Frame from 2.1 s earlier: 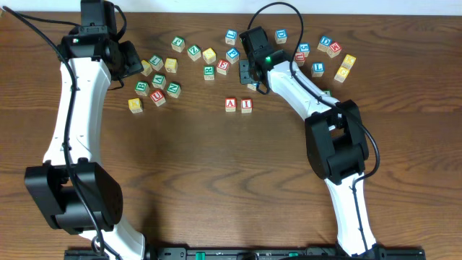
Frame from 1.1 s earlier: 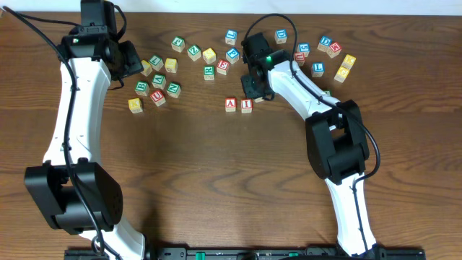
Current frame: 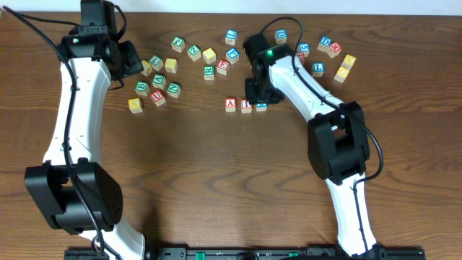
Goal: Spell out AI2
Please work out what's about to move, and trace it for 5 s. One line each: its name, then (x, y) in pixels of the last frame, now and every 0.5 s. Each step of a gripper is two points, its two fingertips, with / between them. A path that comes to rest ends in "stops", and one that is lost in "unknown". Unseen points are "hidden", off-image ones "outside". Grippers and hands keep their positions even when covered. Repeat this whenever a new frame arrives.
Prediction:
blue 2 block: (261, 104) (261, 104) (261, 104) (261, 104) (261, 104) (258, 105) (254, 105) (250, 105) stops
robot's left gripper: (113, 70)/(133, 63) (114, 74)/(134, 67) (151, 84)/(164, 81) (186, 98)/(192, 97) (196, 102)/(202, 101) (196, 101)/(202, 101) (196, 101)/(202, 101) (198, 100)/(204, 99) (155, 72)/(161, 71) (144, 74)/(151, 73) (144, 74)/(151, 73)
robot's right gripper: (254, 101)/(266, 101) (263, 86)/(276, 86) (287, 95)/(295, 95) (279, 106)/(281, 106) (273, 109)/(276, 109) (267, 110)/(270, 110) (261, 110)/(264, 110) (258, 112)/(262, 111) (246, 80)/(251, 79) (222, 77)/(222, 77) (225, 85)/(225, 85)

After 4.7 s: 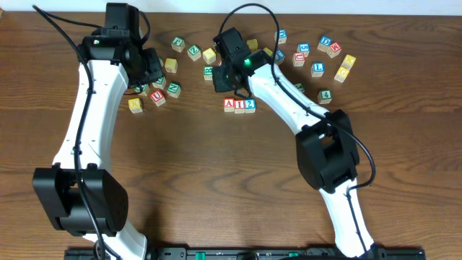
robot's left gripper: (144, 74)/(151, 73) (144, 74)/(151, 73) (144, 74)/(151, 73) (144, 74)/(151, 72) (144, 73)/(151, 72) (140, 70)/(147, 68) (75, 65)/(103, 54) (70, 78)/(110, 62) stops
robot's right gripper: (223, 81)/(223, 81) (226, 89)/(226, 89) (228, 93)/(228, 93) (228, 95)/(228, 95) (227, 94)/(228, 94) (255, 76)/(259, 76) (335, 58)/(347, 60) (343, 60)/(379, 65) (353, 58)/(397, 63) (352, 65)/(396, 69) (358, 52)/(407, 50)

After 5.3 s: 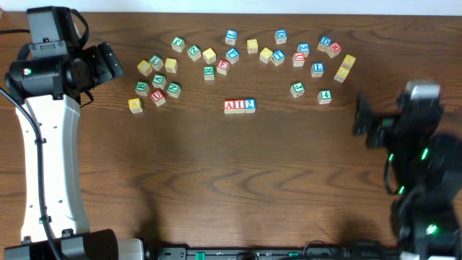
robot's left gripper: (70, 78)/(110, 62) (70, 78)/(110, 62) (70, 78)/(110, 62) (70, 78)/(110, 62) (70, 78)/(110, 62) (65, 80)/(106, 64) (68, 131)/(111, 116) (89, 151)/(130, 142) (97, 153)/(136, 146) stops
robot's right gripper: (358, 91)/(408, 87) (337, 139)/(380, 134) (332, 147)/(373, 142) stops

